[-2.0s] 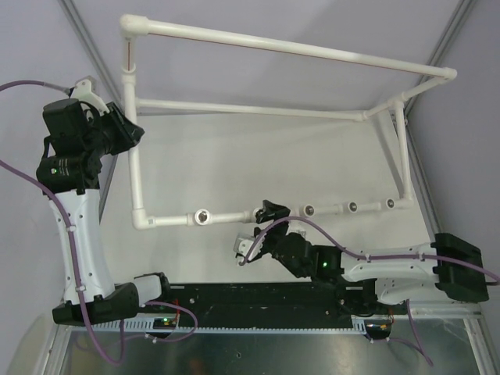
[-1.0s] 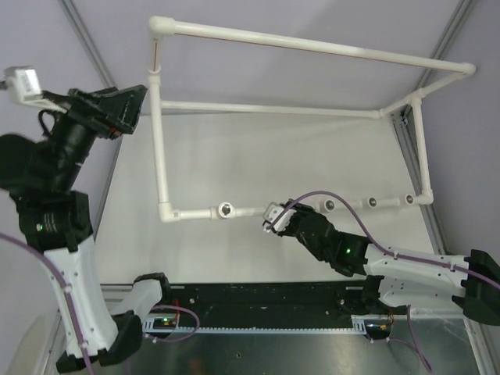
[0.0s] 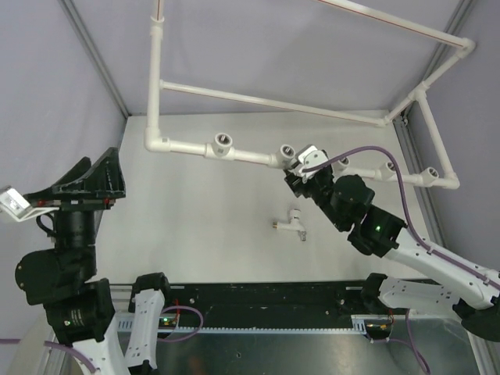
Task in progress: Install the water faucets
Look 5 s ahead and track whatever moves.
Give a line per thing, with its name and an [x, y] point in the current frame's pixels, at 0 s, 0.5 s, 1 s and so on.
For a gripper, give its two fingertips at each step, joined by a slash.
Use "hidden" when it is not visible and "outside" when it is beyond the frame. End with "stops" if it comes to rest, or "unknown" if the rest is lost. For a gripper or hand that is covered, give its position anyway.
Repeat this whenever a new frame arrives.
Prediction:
white pipe frame with sockets: [297, 94] [302, 89] [307, 81] [314, 88] [319, 110] [314, 116] [306, 117] stops
robot's left gripper: [87, 153]/[111, 143] [155, 154]/[170, 139] [176, 102]/[189, 88] [194, 93]/[206, 83] [200, 104]/[212, 95] [203, 110]/[216, 105] [193, 146]/[203, 137] [187, 163]/[198, 152] [190, 170]/[201, 158] [197, 174]/[207, 164] [198, 187]/[207, 178]
robot's right gripper: [287, 165]/[304, 152] [295, 148]/[313, 140] [339, 144]/[339, 144] [317, 145]/[345, 128] [305, 116]/[319, 87] [291, 101]/[297, 72] [275, 91]/[279, 64] [274, 75]/[277, 51] [275, 54]/[275, 48] [273, 55]/[277, 44] [275, 57]/[282, 44]

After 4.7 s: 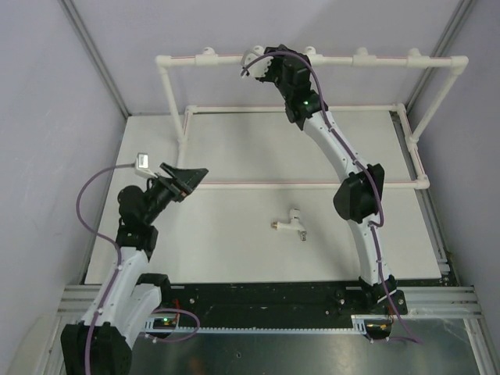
white pipe frame with sockets: [305, 112] [304, 115] [239, 148] [239, 131] [240, 114] [243, 96] [245, 86] [239, 89] [237, 89] [237, 87] [237, 92]
white faucet with chrome knob: [291, 226] [291, 226] [291, 237] stops
robot's left gripper: [197, 176]/[205, 169] [199, 191]/[207, 181] [200, 195]/[208, 184] [197, 192]/[205, 184] [195, 192]/[203, 188] [186, 209]/[192, 197] [180, 196]/[186, 182] [190, 194]/[196, 191] [197, 198]/[206, 204] [194, 200]/[205, 206] [177, 183]/[188, 185]
robot's right gripper: [275, 56]/[280, 44] [274, 59]/[280, 47] [208, 92]/[211, 80] [214, 59]/[220, 46] [240, 41]/[250, 28] [258, 29]/[271, 16] [273, 22]/[289, 9] [281, 12]/[299, 0] [283, 9]/outside [279, 12]/[297, 1] [267, 22]/[284, 11]

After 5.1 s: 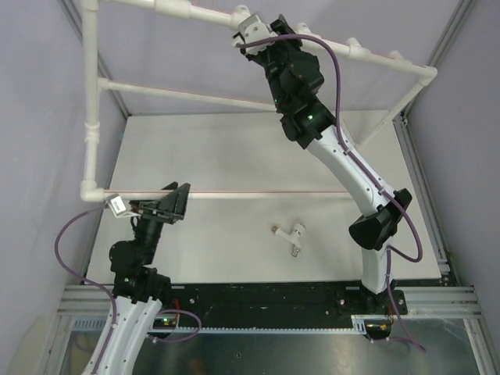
white pipe frame with sockets: [237, 94] [250, 82] [283, 75] [293, 72] [286, 74] [284, 75] [286, 75] [289, 76] [292, 81] [287, 95] [254, 102]
robot's left gripper: [176, 182]/[187, 182] [168, 148]/[171, 146] [180, 71]/[186, 70] [185, 40]/[194, 39] [177, 32]/[187, 35] [177, 33]/[188, 37] [178, 34]/[189, 39] [176, 26]/[188, 31] [164, 2]/[178, 8] [196, 49]/[225, 64] [155, 112]/[188, 114]
robot's right gripper: [264, 26]/[281, 14] [293, 3]/outside outside [423, 69]/[426, 69] [416, 81]/[448, 82] [379, 71]/[404, 64] [378, 61]/[398, 53] [393, 76]/[406, 74] [384, 127]/[397, 128] [336, 165]/[347, 165] [311, 170]/[321, 170]

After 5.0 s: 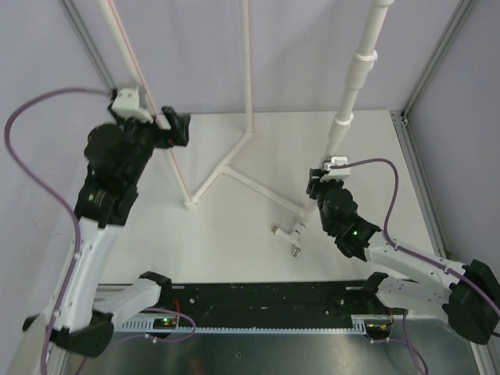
white pipe frame with sockets: [254, 102] [236, 103] [261, 103] [256, 104] [235, 109] [235, 109] [235, 109] [235, 109] [234, 109] [210, 114] [237, 118]
white faucet with chrome knob: [291, 237] [288, 242] [286, 246] [280, 249] stops
robot's left gripper: [156, 111]/[189, 113] [143, 165]/[174, 158] [182, 110]/[211, 108] [156, 163]/[184, 157] [163, 181]/[188, 177] [177, 194]/[197, 214] [208, 182]/[224, 205] [222, 164]/[246, 183] [239, 171]/[246, 177] [218, 184]/[225, 190] [208, 176]/[216, 180]
robot's right gripper: [311, 170]/[322, 170] [293, 180]/[304, 180] [288, 206]/[297, 203] [262, 203]/[270, 201] [221, 249]/[238, 221] [279, 219]/[303, 196] [303, 196]/[331, 182] [315, 175]/[343, 168] [299, 119]/[324, 114] [284, 96]/[290, 93] [336, 128]/[344, 127]

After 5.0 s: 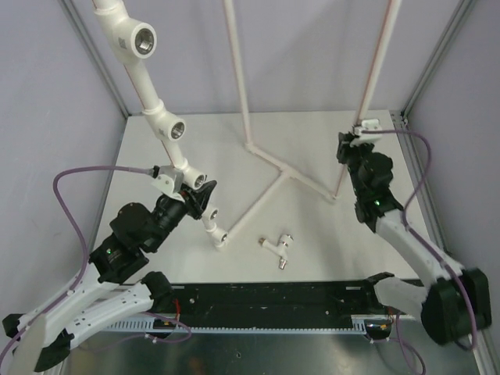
white pipe frame with sockets: [239, 119] [270, 120] [275, 121] [275, 121] [281, 124] [293, 128] stops
white faucet with chrome knob: [279, 249] [279, 249] [279, 249] [279, 249] [282, 251] [288, 256] [300, 249] [316, 196] [311, 184] stops
robot's left gripper: [208, 175]/[215, 179] [223, 173]/[238, 184] [205, 177]/[229, 192] [175, 212]/[197, 209] [197, 186]/[213, 183] [239, 210]/[254, 214] [225, 199]/[246, 205] [257, 176]/[274, 192] [279, 175]/[291, 190] [288, 177]/[298, 191] [297, 183]/[299, 186]
robot's right gripper: [342, 132]/[349, 131] [359, 147]/[387, 149] [355, 180]/[381, 181] [301, 240]/[325, 239] [283, 243]/[305, 250] [277, 243]/[291, 250] [299, 242]/[305, 244] [320, 184]/[328, 187] [314, 172]/[322, 175] [311, 171]/[318, 174] [311, 172]/[318, 174]

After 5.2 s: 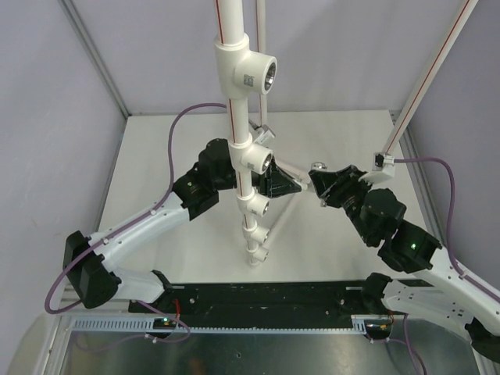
white faucet with chrome knob: [310, 184] [316, 194] [319, 193] [320, 189] [321, 193] [324, 193] [335, 195] [346, 196] [340, 205] [319, 219] [305, 228]
robot's left gripper: [298, 184]/[300, 186] [301, 190]/[301, 194] [302, 186]/[302, 190] [302, 181]/[302, 186] [304, 185]/[303, 190] [305, 186]/[304, 190] [307, 182]/[306, 187] [289, 155]/[290, 173] [242, 174]/[243, 198] [229, 198]/[227, 232] [247, 200]/[249, 233]
robot's right gripper: [313, 172]/[321, 175] [337, 202]/[350, 184] [321, 207]/[329, 192] [321, 201]/[330, 183] [322, 205]/[332, 190] [302, 194]/[306, 185] [302, 191]/[304, 186] [321, 195]/[324, 190] [327, 206]/[332, 200] [295, 219]/[301, 210] [294, 235]/[301, 225]

